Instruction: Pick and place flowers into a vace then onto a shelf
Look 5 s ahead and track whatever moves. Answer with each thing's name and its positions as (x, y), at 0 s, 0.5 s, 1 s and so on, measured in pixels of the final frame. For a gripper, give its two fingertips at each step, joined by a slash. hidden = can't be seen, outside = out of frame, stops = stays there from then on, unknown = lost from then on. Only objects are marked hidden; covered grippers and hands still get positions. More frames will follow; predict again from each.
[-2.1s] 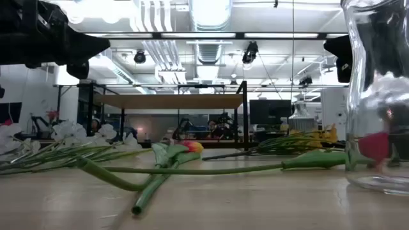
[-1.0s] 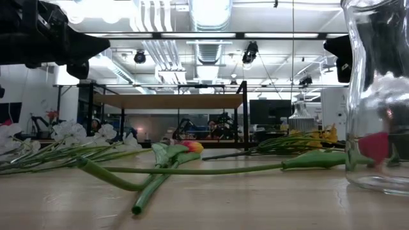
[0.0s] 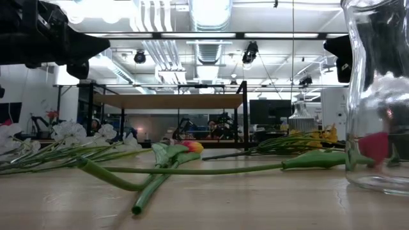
robot's right gripper: (326, 45)/(325, 46) (326, 45)/(325, 46) (326, 37)/(325, 38) (316, 41)/(316, 43) (313, 8)/(310, 21) (296, 19)/(297, 31) (321, 38)/(317, 51) (392, 75)/(376, 87) outside/(376, 122) outside/(384, 152) outside/(394, 167)

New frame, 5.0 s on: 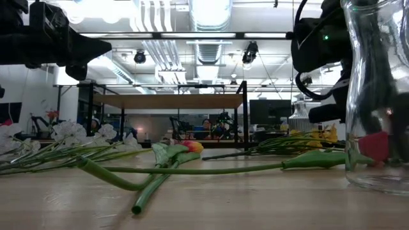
pink tulip: (386, 162) (383, 116) (353, 85) (322, 54) (297, 32) (295, 45) (293, 59) (291, 70) stops
robot's right gripper: outside/(394, 167) (392, 132)/(391, 132) (325, 48)/(325, 49) (292, 19)/(292, 19) (296, 27)/(296, 27) (296, 46)/(296, 46) (295, 66)/(296, 66) (289, 58)/(298, 63) (286, 15)/(294, 24) outside/(290, 5) outside

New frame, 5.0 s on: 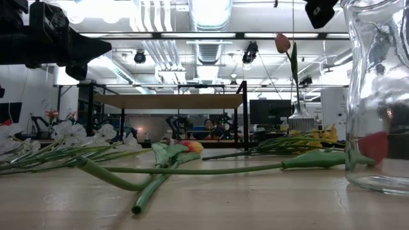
robot's left gripper: (110, 50)/(110, 50) (110, 50)/(110, 50) (111, 42)/(110, 38) (141, 2)/outside (203, 3)/outside (233, 46)/(241, 41) (255, 79)/(264, 75) (258, 130)/(268, 127) (250, 138)/(265, 134) (254, 153)/(273, 151) (265, 149)/(268, 149)
robot's right gripper: outside (326, 22)/(325, 23) (329, 29)/(329, 29) (328, 34)/(328, 34) (329, 33)/(329, 33) (329, 36)/(329, 36) (329, 44)/(329, 44) (329, 47)/(329, 47) stops

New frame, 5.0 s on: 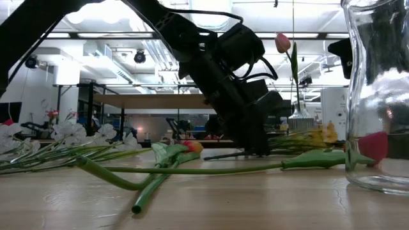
bunch of small yellow flowers: (288, 142) (292, 103) (289, 58) (261, 3) (246, 0) hidden hidden hidden hidden (376, 1) (374, 4)
robot's left gripper: (265, 149)/(268, 149) (265, 103)/(265, 103) (253, 67)/(253, 67) outside outside outside outside outside outside outside outside
robot's right gripper: (329, 49)/(329, 49) (330, 40)/(330, 40) (333, 21)/(333, 21) (330, 26)/(330, 26) (328, 30)/(328, 30) (328, 30)/(328, 30) (328, 33)/(328, 33) stops

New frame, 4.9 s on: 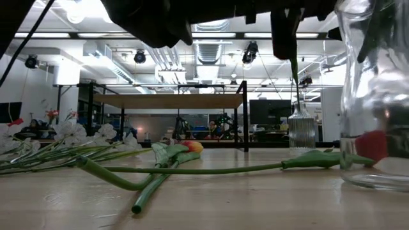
bunch of small yellow flowers: (374, 3) (376, 5) (373, 31) (372, 42) stops
robot's left gripper: outside outside outside outside outside (183, 62)/(199, 48) (196, 95)/(217, 83) (191, 120)/(215, 110) (185, 138)/(208, 129) (186, 162)/(209, 150) (192, 152)/(215, 140)

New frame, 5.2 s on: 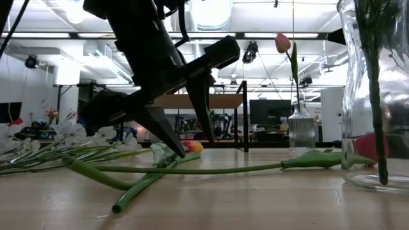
crimson tulip: (281, 162) (281, 162) (281, 162) (281, 162) (283, 156) (285, 141) (277, 139) (265, 172) stops
red-orange tulip: (162, 170) (161, 170) (160, 170) (157, 170) (171, 158) (193, 126) (203, 63) (220, 24) hidden hidden (233, 0)
yellow tulip: (143, 165) (138, 166) (134, 167) (134, 168) (142, 165) (160, 154) (194, 112) (227, 82) (235, 142) (258, 150) (272, 155)
bunch of white flowers: (64, 150) (64, 150) (64, 150) (64, 150) (67, 150) (74, 151) (83, 152) (87, 152) stops
robot's left gripper: (190, 153)/(214, 141) (176, 159)/(201, 149) (171, 169)/(196, 161) (172, 182)/(181, 179) (187, 166)/(187, 166) (211, 130)/(211, 130) (231, 48)/(231, 48) (227, 1)/(227, 1) outside outside outside
robot's right gripper: (327, 39)/(327, 39) (327, 39)/(327, 39) (327, 39)/(327, 39) (327, 39)/(327, 39) (327, 39)/(327, 39) (327, 39)/(327, 39) (327, 39)/(327, 39) (327, 31)/(327, 32) (328, 30)/(326, 33) (330, 16)/(326, 26) outside

